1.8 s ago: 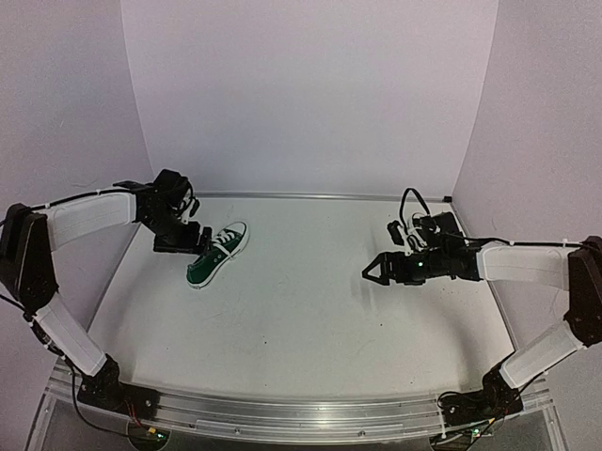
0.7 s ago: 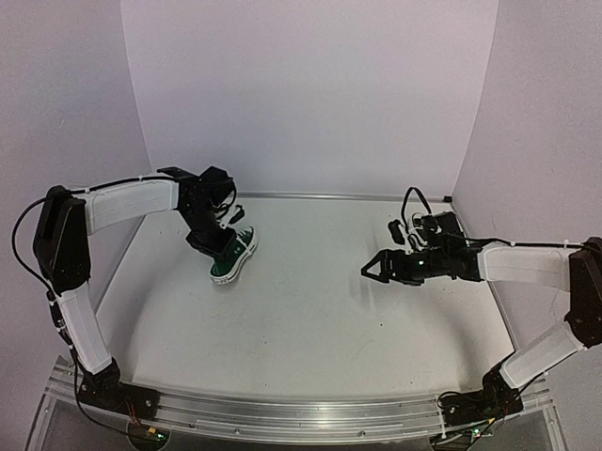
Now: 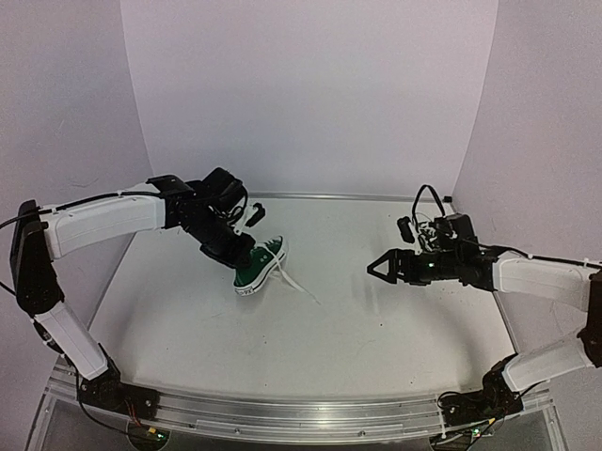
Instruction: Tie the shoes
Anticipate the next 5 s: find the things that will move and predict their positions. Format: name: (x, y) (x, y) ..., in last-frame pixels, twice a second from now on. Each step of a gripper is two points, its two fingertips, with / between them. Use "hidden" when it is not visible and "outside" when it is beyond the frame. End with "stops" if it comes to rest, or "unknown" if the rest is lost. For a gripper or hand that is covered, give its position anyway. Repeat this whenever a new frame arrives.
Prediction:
green canvas sneaker: (260, 266) (262, 266) (263, 266) (264, 262) (278, 275) (304, 307) (310, 317) (309, 317) (309, 317) (309, 321) (311, 326)
white shoelace: (280, 267) (283, 266) (284, 263) (284, 257) (298, 266) (323, 290) (327, 299) (322, 298) (318, 302) (317, 306) (318, 309)
left gripper: (249, 264)/(245, 269) (252, 264)/(248, 269) (255, 264)/(250, 268) (256, 260)/(252, 264) (271, 278)/(265, 283) (298, 319)/(291, 325) (301, 322)/(294, 330) (303, 334)/(296, 342) (320, 348)/(314, 355) (316, 339)/(311, 344) (308, 326)/(305, 329)
right gripper: (367, 268)/(367, 272) (322, 290)/(325, 294) (294, 296)/(299, 301) (293, 289)/(297, 294) (314, 289)/(317, 293) (347, 293)/(348, 297) (355, 298)/(356, 302) (335, 304)/(335, 309) (330, 307)/(331, 311) (329, 314)/(330, 318) (329, 322)/(329, 326)

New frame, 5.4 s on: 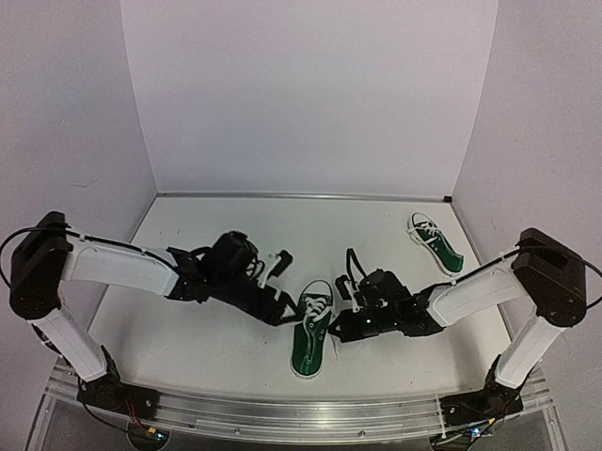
white shoelace: (318, 312) (312, 309) (314, 308) (315, 308) (315, 308) (312, 308) (304, 305) (294, 308) (290, 311) stops
left gripper: (302, 316)/(300, 319) (267, 277)/(264, 277) (265, 283)/(263, 283) (262, 279)/(260, 279) (257, 277)/(254, 277) (240, 255)/(238, 258) (234, 258)/(233, 262) (241, 273)/(240, 277) (247, 282)/(246, 286) (250, 286)/(249, 289) (252, 289)/(251, 293)
right gripper: (328, 328)/(329, 332) (338, 318)/(339, 322) (343, 314)/(344, 317) (352, 313)/(353, 317) (358, 311)/(359, 315) (358, 296)/(359, 299) (317, 268)/(318, 272) (268, 276)/(268, 284) (247, 283)/(249, 292) (244, 275)/(258, 282) (265, 293)/(275, 298)

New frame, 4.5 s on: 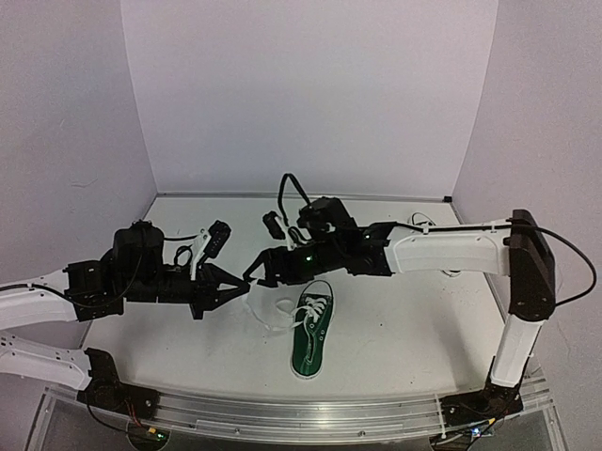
white shoelace: (291, 311) (289, 312) (288, 313) (288, 312) (290, 312) (293, 312) (297, 313) (300, 315) stops
left gripper: (250, 286)/(249, 289) (252, 289)/(251, 293) (254, 293)/(253, 296) (254, 290)/(253, 294) (259, 288)/(258, 292) (275, 294)/(274, 297) (291, 300)/(290, 303) (297, 310)/(296, 313) (302, 316)/(301, 319) (307, 313)/(306, 316) (307, 313)/(306, 316)
right gripper: (244, 275)/(258, 282) (265, 293)/(275, 298) (287, 311)/(293, 313) (299, 311)/(304, 313) (305, 301)/(309, 304) (307, 300)/(310, 303) (308, 298)/(310, 302) (310, 298)/(312, 302) (313, 300)/(315, 303) (320, 304)/(322, 308) (317, 320)/(320, 324)

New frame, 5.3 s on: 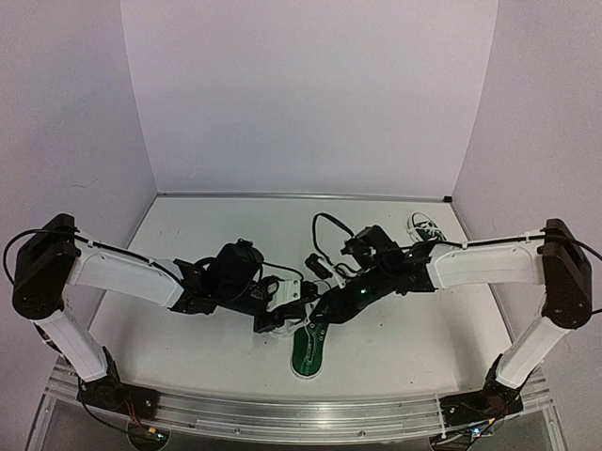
left gripper: (307, 313)/(306, 316) (306, 310)/(304, 319) (268, 275)/(273, 288) (277, 300)/(281, 314) (288, 314)/(290, 319) (278, 301)/(278, 304) (287, 303)/(288, 306) (280, 311)/(283, 315) (272, 319)/(277, 323) (263, 317)/(267, 320) (277, 326)/(281, 332)
right gripper: (310, 317)/(313, 320) (311, 316)/(314, 319) (316, 314)/(318, 318) (314, 313)/(316, 316) (314, 313)/(316, 316) (314, 313)/(316, 316) (317, 314)/(319, 317) (322, 316)/(323, 319) stops

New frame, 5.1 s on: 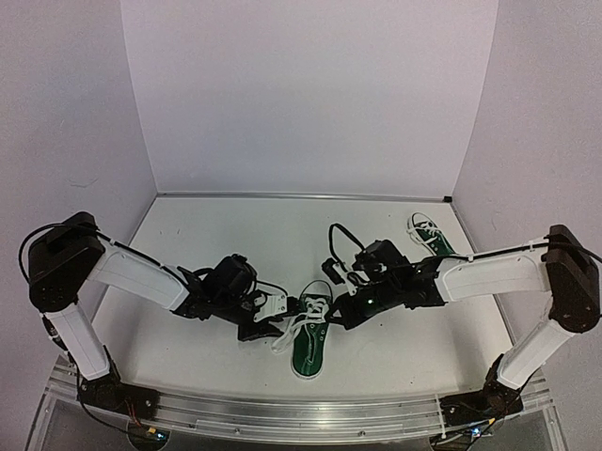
white shoelace: (301, 320) (303, 320) (301, 318) (299, 313) (306, 309) (315, 305) (317, 308) (319, 311) (318, 312) (317, 314) (317, 318)
left gripper: (280, 328)/(284, 335) (288, 328)/(288, 334) (281, 312)/(280, 316) (261, 293)/(261, 296) (249, 284)/(248, 288) (238, 275)/(239, 279) (230, 286)/(230, 289) (221, 296)/(220, 299) (223, 298)/(222, 301) (226, 303)/(223, 311) (232, 303)/(223, 323)
right gripper: (325, 318)/(325, 320) (325, 318)/(325, 320) (326, 318)/(327, 322) (332, 319)/(333, 322) (354, 317)/(355, 321) (392, 316)/(393, 320) (419, 315)/(420, 318) (447, 313)/(447, 317) (450, 313)/(450, 317) (427, 320)/(428, 327) (415, 321)/(419, 335)

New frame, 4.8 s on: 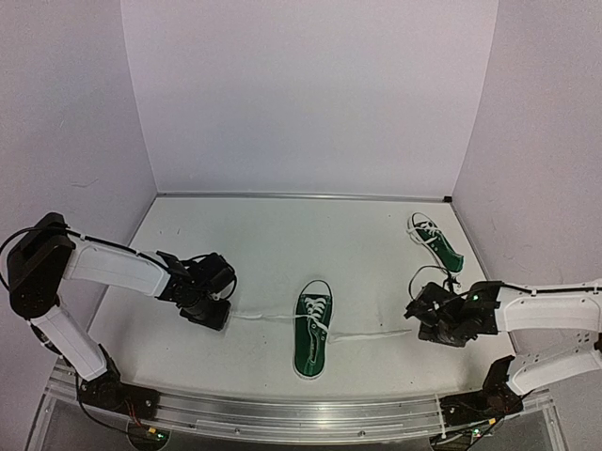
left gripper: (229, 307)/(222, 327) (238, 294)/(225, 316) (246, 281)/(228, 304) (269, 325)/(243, 337) (280, 322)/(265, 331) (290, 320)/(287, 325) (298, 307)/(297, 311) (306, 305)/(305, 309) (312, 309)/(311, 313) stops
right gripper: (420, 326)/(421, 338) (406, 312)/(413, 329) (393, 299)/(405, 320) (381, 298)/(397, 321) (380, 300)/(397, 322) (380, 301)/(397, 324) (378, 316)/(390, 332) (383, 326)/(389, 340) (365, 314)/(381, 327) (338, 308)/(349, 317) (325, 305)/(333, 313)

